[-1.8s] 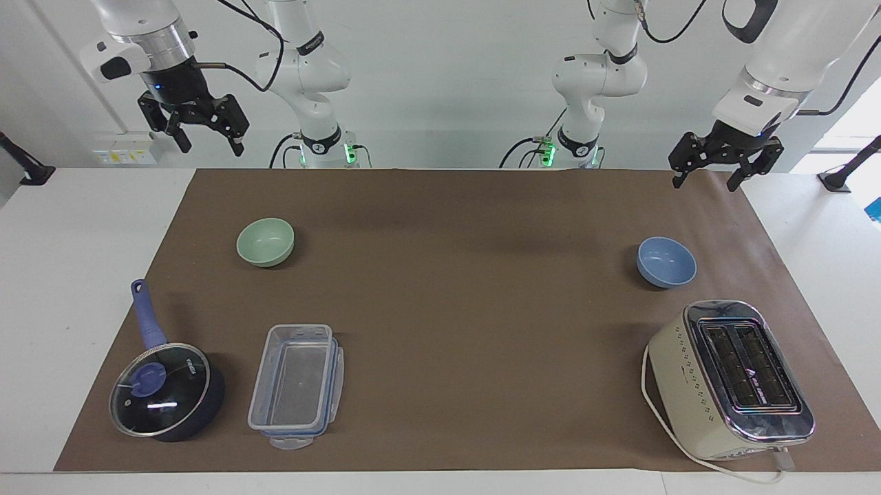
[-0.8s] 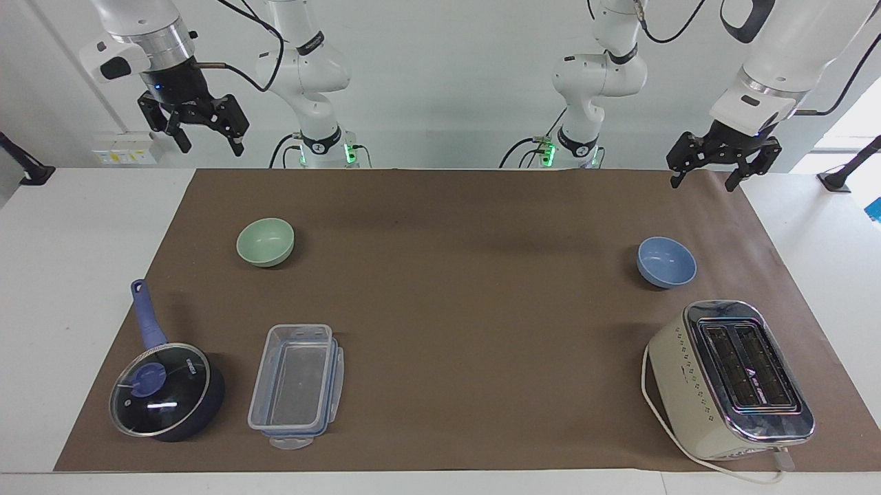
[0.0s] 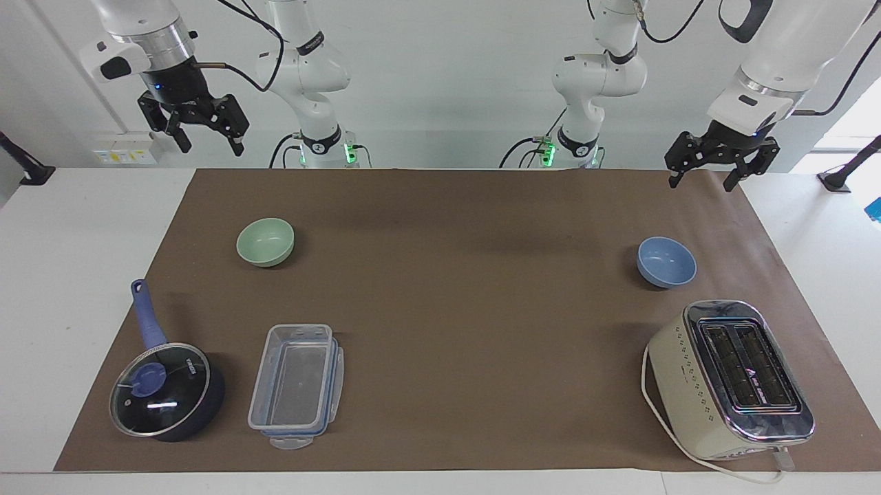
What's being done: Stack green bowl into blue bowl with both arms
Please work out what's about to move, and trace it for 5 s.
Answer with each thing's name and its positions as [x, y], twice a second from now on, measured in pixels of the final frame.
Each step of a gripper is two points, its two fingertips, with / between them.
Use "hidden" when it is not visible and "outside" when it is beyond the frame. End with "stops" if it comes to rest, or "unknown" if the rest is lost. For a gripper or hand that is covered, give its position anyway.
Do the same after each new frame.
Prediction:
robot's left gripper: [676, 184]/[727, 187] [675, 184]/[726, 187] [675, 184]/[726, 187] [674, 184]/[725, 187] [674, 184]/[725, 187] [674, 184]/[724, 187] [673, 183]/[723, 186] [675, 183]/[725, 186] [674, 183]/[725, 186] [693, 197]/[740, 200] [705, 221]/[748, 225]

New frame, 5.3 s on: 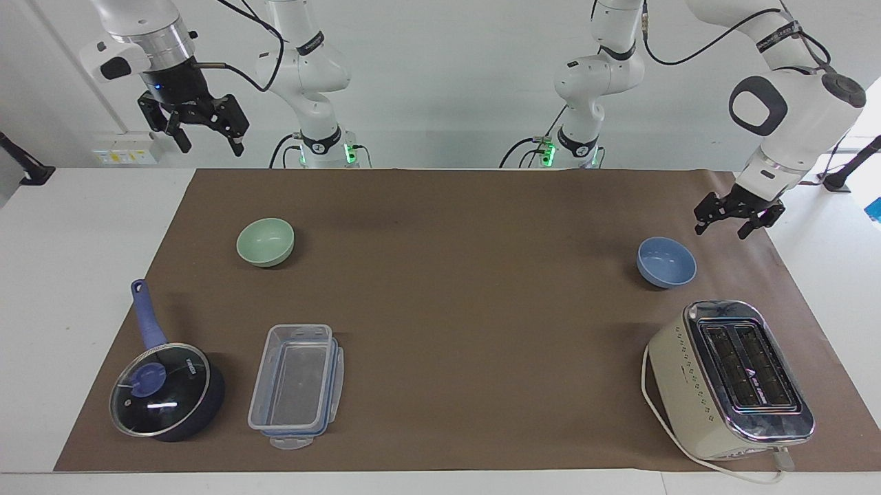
blue bowl: [666, 263] [666, 263] [666, 263] [666, 263] [663, 263] [660, 260] [625, 253] [542, 240] [480, 241] [465, 249] [465, 250]
robot's left gripper: [702, 233]/[742, 236] [687, 251]/[724, 254] [673, 260]/[707, 262] [675, 263]/[703, 265] [676, 268]/[691, 269] [684, 267]/[686, 267] [659, 258]/[662, 258] [557, 249]/[559, 249] [496, 248]/[498, 248] [486, 255]/[489, 256] [479, 251]/[508, 252]

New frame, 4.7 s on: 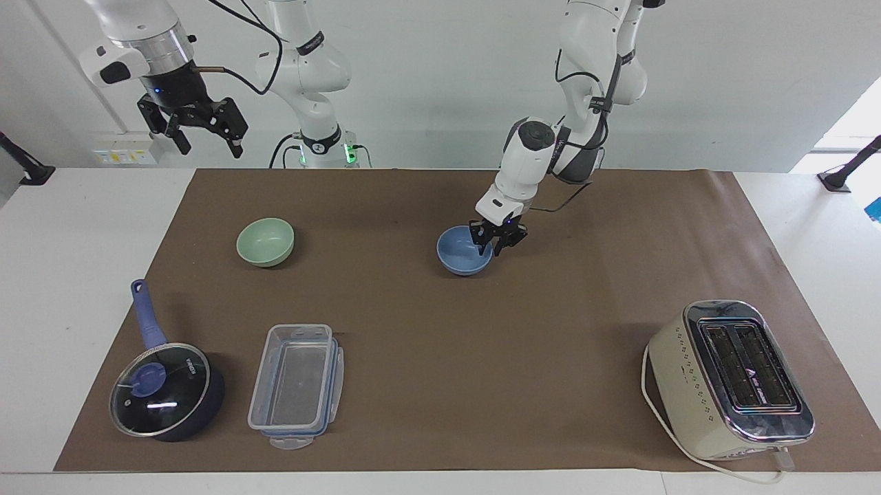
green bowl: [266, 242] [266, 242] [266, 242] [266, 242] [265, 242] [264, 239] [279, 229] [339, 219] [409, 221] [457, 241] [467, 241]
robot's left gripper: [480, 255]/[494, 256] [499, 244]/[536, 247] [591, 215]/[636, 218] [667, 185]/[716, 189] [683, 183]/[734, 186] [690, 188]/[742, 191] [685, 185]/[735, 188] stops
robot's right gripper: [189, 151]/[238, 155] [203, 178]/[250, 179] [206, 230]/[248, 226] [225, 243]/[262, 239] [223, 242]/[255, 237] [242, 244]/[245, 244] [241, 234]/[243, 233] [312, 226]/[314, 225] [380, 226]/[382, 225] [429, 245]/[432, 245] [444, 251]/[447, 251]

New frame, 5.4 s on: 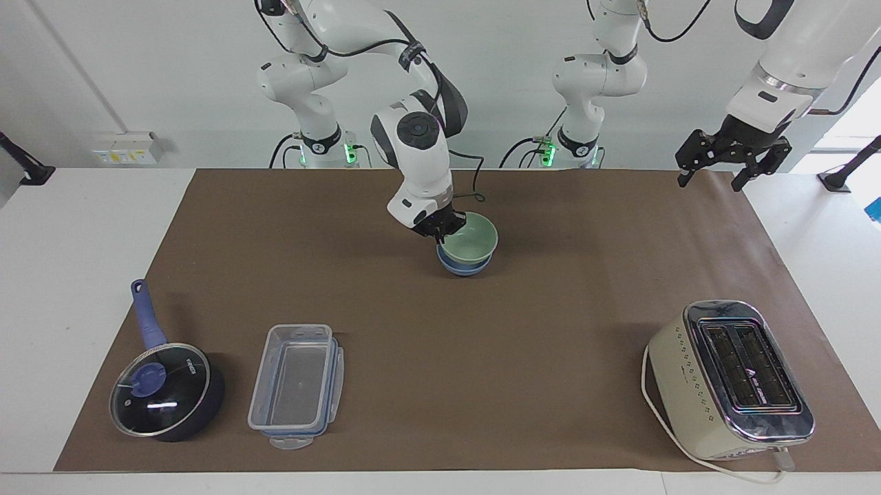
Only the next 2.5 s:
robot's right gripper: [440, 242]/[442, 241] [438, 245]/[440, 245] [428, 246]/[449, 245] [337, 241]/[381, 242] [256, 197]/[300, 204] [203, 175]/[248, 182]

